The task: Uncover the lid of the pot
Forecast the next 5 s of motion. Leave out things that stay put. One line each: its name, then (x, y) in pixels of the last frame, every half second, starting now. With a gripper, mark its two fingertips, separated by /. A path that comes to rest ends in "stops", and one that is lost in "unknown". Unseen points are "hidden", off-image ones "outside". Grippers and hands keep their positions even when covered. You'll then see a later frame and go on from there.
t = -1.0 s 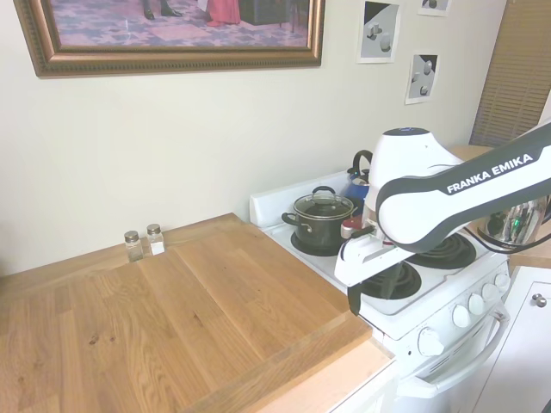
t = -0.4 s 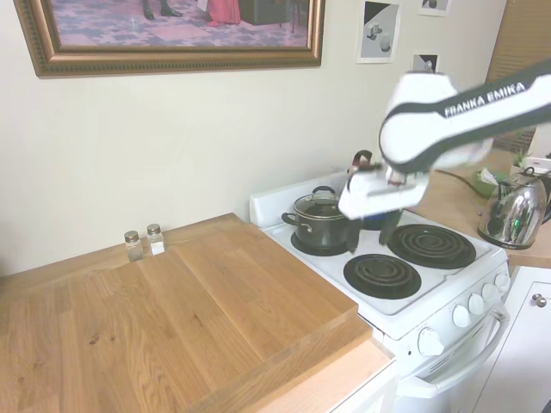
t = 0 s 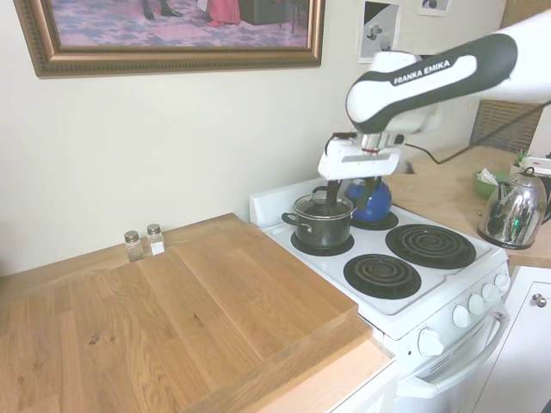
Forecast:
glass pot lid with black handle: (324, 204) (324, 204) (324, 204) (324, 204) (324, 204) (324, 204) (324, 202) (324, 201) (320, 191) (305, 192) (283, 220)
robot gripper: (330, 211)/(360, 208) (322, 185)/(348, 182) (319, 184)/(339, 179) (317, 185)/(334, 179) (318, 193)/(333, 185) (316, 194)/(327, 187) (318, 193)/(326, 187) (321, 192)/(326, 188) (319, 182)/(322, 179) (303, 181)/(307, 179) (278, 207)/(282, 204)

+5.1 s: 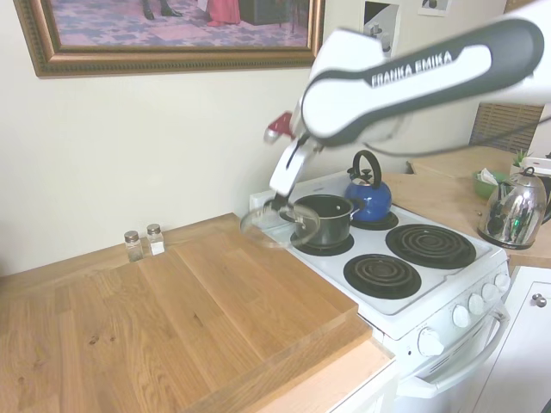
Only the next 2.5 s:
glass pot lid with black handle: (280, 224) (274, 288) (257, 303) (247, 308) stops
robot gripper: (275, 210)/(279, 207) (267, 273)/(273, 269) (247, 289)/(254, 285) (241, 296)/(249, 292) (243, 295)/(250, 290) (241, 295)/(254, 284)

